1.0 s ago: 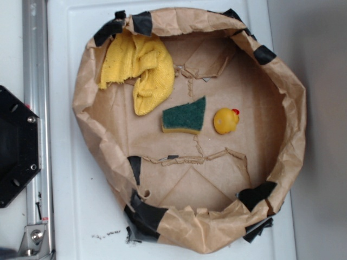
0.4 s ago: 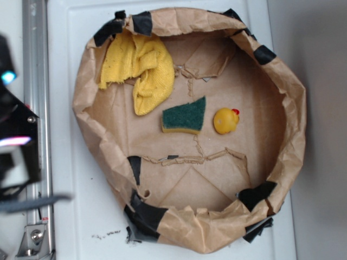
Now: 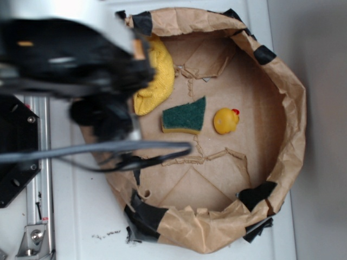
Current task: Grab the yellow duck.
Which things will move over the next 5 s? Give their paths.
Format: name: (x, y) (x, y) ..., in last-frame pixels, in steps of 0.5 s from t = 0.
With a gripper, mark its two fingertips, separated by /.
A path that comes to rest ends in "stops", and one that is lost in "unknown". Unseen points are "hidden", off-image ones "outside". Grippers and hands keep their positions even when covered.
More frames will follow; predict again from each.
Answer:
yellow rubber duck: (226, 121) (227, 121) (229, 121) hidden hidden (237, 127) (237, 127) hidden hidden hidden hidden
green and yellow sponge: (184, 116) (187, 119) (195, 126) (204, 133) (210, 135) (216, 141) (216, 141) (217, 143) (217, 144) (215, 143) (213, 142)
robot's right gripper: (121, 52)/(136, 117) (198, 62)/(203, 111) (236, 95)/(235, 141) (243, 115)/(239, 151) (238, 101)/(235, 122) (227, 72)/(228, 101) (208, 79)/(236, 117) (227, 101)/(253, 139) (243, 118)/(261, 161) (246, 98)/(261, 142) (256, 106)/(263, 145)

